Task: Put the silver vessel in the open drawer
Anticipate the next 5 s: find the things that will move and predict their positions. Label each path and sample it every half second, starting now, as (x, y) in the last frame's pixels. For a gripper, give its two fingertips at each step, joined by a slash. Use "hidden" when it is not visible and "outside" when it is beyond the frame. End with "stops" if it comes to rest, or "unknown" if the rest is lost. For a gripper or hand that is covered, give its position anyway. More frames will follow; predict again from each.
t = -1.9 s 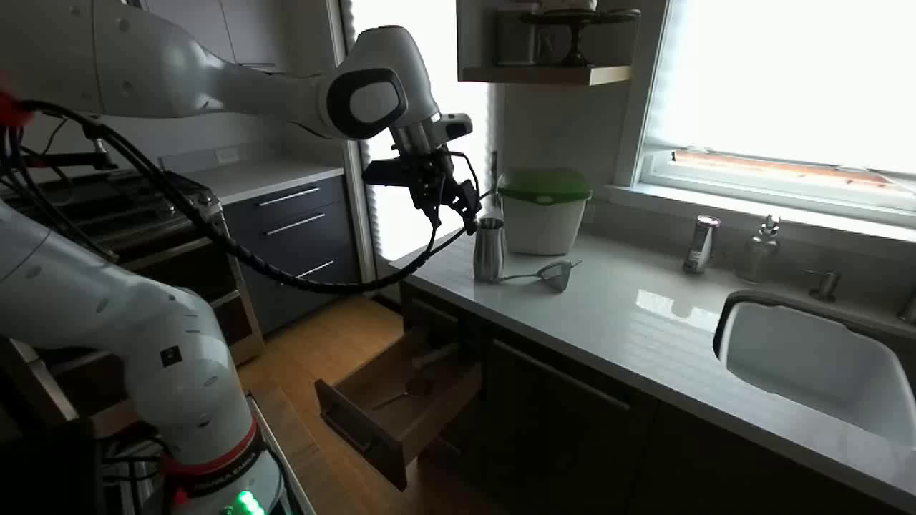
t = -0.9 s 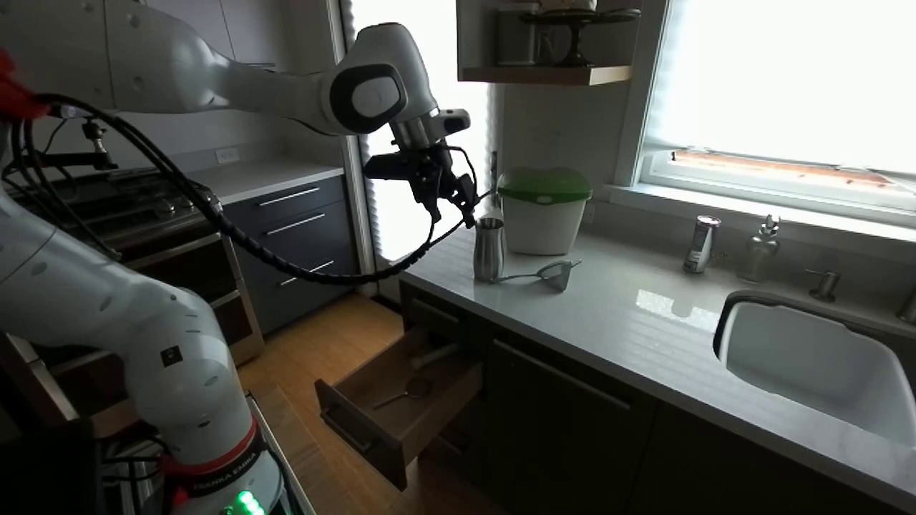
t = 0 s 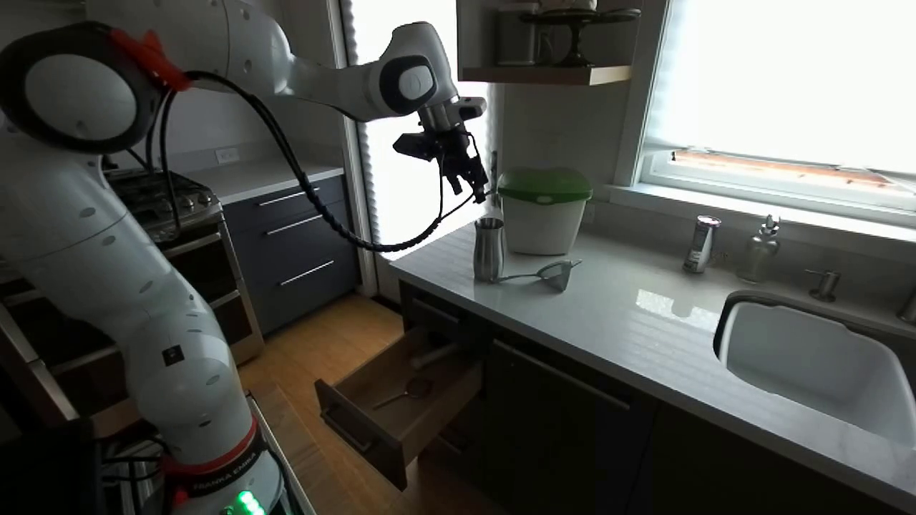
silver metal vessel: (488, 250) (488, 250) (488, 250) (488, 250) (488, 250) (488, 250) (488, 250) (487, 250) (478, 245) (451, 235) (418, 236)
gripper: (483, 202)/(461, 195) (480, 206)/(462, 197) (480, 214)/(466, 203) (481, 213)/(466, 202) (480, 217)/(466, 206) (486, 220)/(477, 214) (486, 221)/(479, 217) (485, 225)/(479, 222) (484, 217)/(483, 217) (465, 210)/(465, 210) (420, 200)/(420, 200)

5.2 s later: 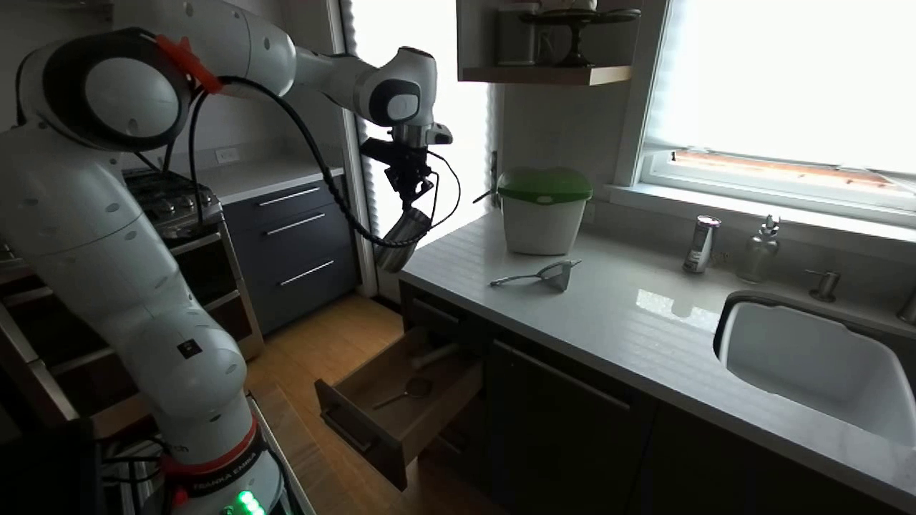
silver metal vessel: (402, 240) (383, 266) (383, 287) (383, 308) (383, 329) (381, 348) (379, 367) (377, 378) (380, 382) (385, 383) (391, 386)
gripper: (409, 210)/(408, 210) (394, 238)/(392, 237) (393, 235)/(392, 235) (392, 262)/(391, 261) (397, 302)/(397, 301) (391, 330)/(390, 329) (395, 350)/(395, 349) (393, 364)/(392, 363) (394, 367)/(394, 366) (403, 365)/(402, 364) (412, 374)/(412, 373)

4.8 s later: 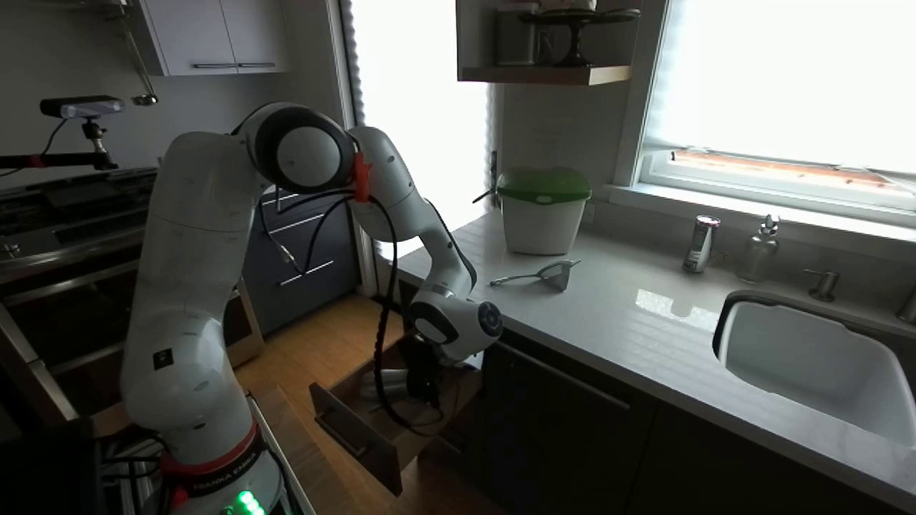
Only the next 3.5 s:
gripper: (410, 369)/(410, 368) (410, 376)/(410, 375) (411, 376)/(410, 375) (416, 383)/(409, 367) (421, 383)/(409, 354) (412, 363)/(397, 333) (404, 337)/(383, 314) (412, 307)/(387, 292)

